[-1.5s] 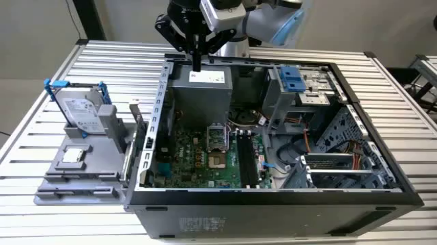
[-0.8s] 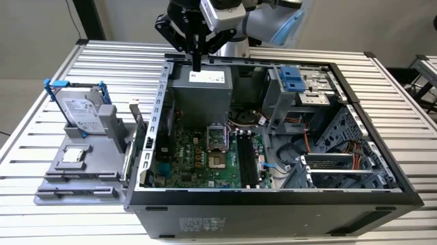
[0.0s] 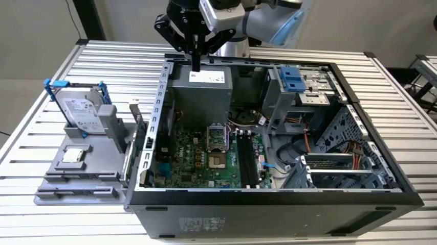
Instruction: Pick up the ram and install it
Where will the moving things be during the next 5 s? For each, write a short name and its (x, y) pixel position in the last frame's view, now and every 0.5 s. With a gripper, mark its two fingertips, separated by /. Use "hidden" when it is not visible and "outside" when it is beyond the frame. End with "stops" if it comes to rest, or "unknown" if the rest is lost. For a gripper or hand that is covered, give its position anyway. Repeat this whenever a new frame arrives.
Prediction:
gripper: (197, 70)/(197, 70) (193, 70)/(193, 70) (188, 70)/(188, 70) (183, 69)/(183, 69) (178, 69)/(178, 69) (170, 69)/(170, 69) (163, 69)/(163, 69) (155, 69)/(155, 69) (147, 69)/(147, 69) (139, 69)/(139, 69) (130, 68)/(130, 68)

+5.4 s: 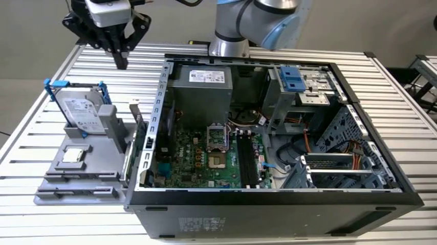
gripper: (123, 68)/(123, 68) (114, 68)/(114, 68) (106, 68)/(106, 68) (98, 68)/(98, 68) (90, 67)/(90, 67) (82, 67)/(82, 67) (74, 67)/(74, 67) (70, 67)/(70, 67) (65, 67)/(65, 67) (60, 66)/(60, 66) (56, 66)/(56, 66)

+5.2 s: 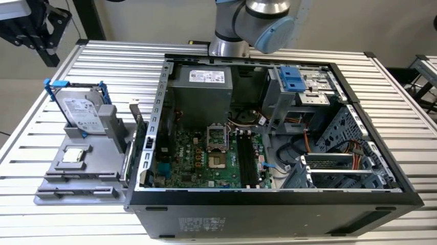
gripper: (55, 66)/(55, 66) (55, 66)/(55, 66) (55, 66)/(55, 66) (54, 67)/(54, 67) (51, 71)/(51, 71) (48, 76)/(48, 76) (44, 82)/(44, 82) (40, 89)/(40, 89) (36, 97)/(36, 97) (32, 105)/(32, 105) (26, 115)/(26, 115)

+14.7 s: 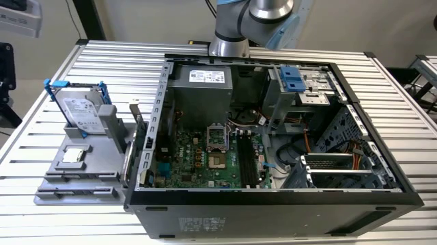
gripper: (15, 127)/(15, 127) (15, 127)/(15, 127) (15, 128)/(15, 128) (15, 127)/(15, 127) (15, 128)/(15, 128) (21, 99)/outside (21, 99)/outside (21, 99)/outside (21, 99)/outside (22, 100)/outside (26, 103)/outside

